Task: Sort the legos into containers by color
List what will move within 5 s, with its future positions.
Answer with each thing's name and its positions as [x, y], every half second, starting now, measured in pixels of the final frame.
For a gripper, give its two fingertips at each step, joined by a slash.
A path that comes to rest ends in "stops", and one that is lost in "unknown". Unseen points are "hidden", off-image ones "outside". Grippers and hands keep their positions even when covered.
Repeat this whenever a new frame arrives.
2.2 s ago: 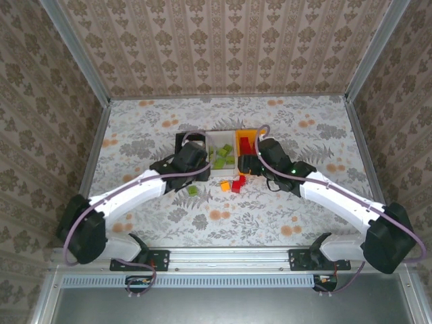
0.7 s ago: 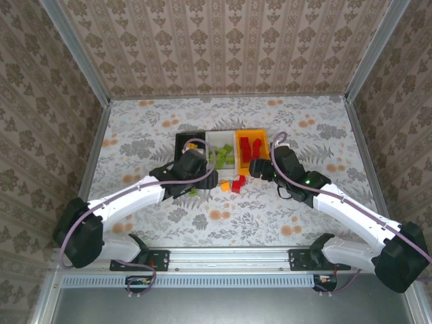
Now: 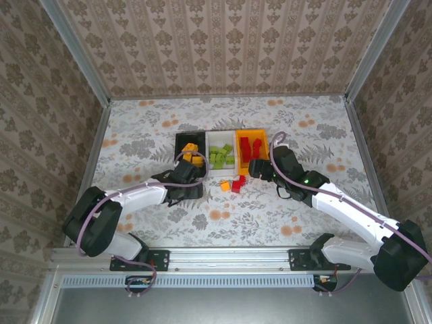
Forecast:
red lego brick: [236, 187] [236, 187] [236, 187] [236, 187] [236, 187] [236, 187] hidden hidden hidden hidden [250, 155]
robot's left gripper: [183, 190]/[198, 190] [187, 190]/[194, 190] [210, 160]/[217, 161] [223, 149]/[230, 150] [219, 148]/[236, 151] [202, 162]/[225, 165] [185, 182]/[208, 182] [183, 181]/[206, 181] [183, 182]/[205, 182] [187, 186]/[209, 186] [202, 183]/[222, 185]
robot's right gripper: [254, 164]/[273, 165] [254, 164]/[273, 165] [255, 165]/[274, 166] [257, 164]/[277, 166] [258, 164]/[277, 167] [241, 180]/[260, 180] [230, 184]/[244, 183] [233, 182]/[241, 182] [246, 185]/[253, 185] [253, 149]/[261, 150] [247, 141]/[263, 144]

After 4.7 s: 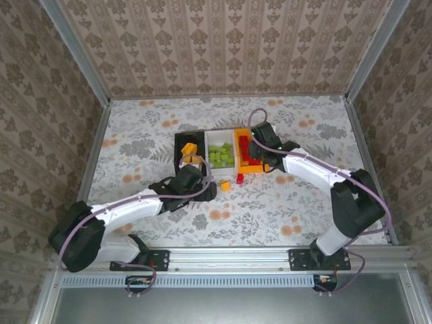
yellow lego brick: [225, 186] [225, 186] hidden hidden hidden hidden hidden [196, 158] stops
robot's left gripper: [191, 188]/[212, 188] [209, 182]/[229, 186] [216, 181]/[230, 185] [218, 187]/[225, 189] [191, 164]/[199, 164] [180, 155]/[193, 154] [178, 148]/[202, 146] [174, 174]/[198, 173] [172, 178]/[196, 175] [172, 179]/[195, 177] [165, 177]/[189, 174]
robot's right gripper: [253, 148]/[261, 149] [246, 142]/[265, 144] [255, 146]/[274, 150] [257, 145]/[276, 149] [259, 150]/[278, 155] [260, 151]/[279, 155] [257, 153]/[277, 157] [239, 181]/[259, 180] [236, 181]/[247, 180] [244, 173]/[248, 173] [245, 144]/[256, 145]

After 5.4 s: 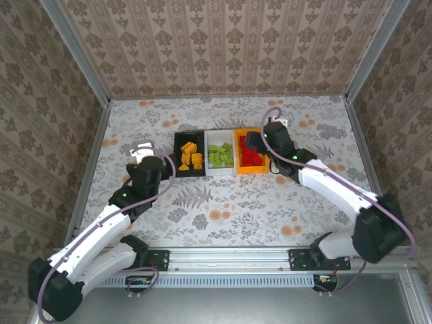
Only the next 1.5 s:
robot's left gripper: [140, 161]/[166, 156] [118, 160]/[142, 155] [125, 157]/[148, 155] [125, 156]/[149, 154]
robot's right gripper: [252, 136]/[275, 140] [280, 136]/[306, 144] [302, 143]/[328, 148] [293, 150]/[316, 151]

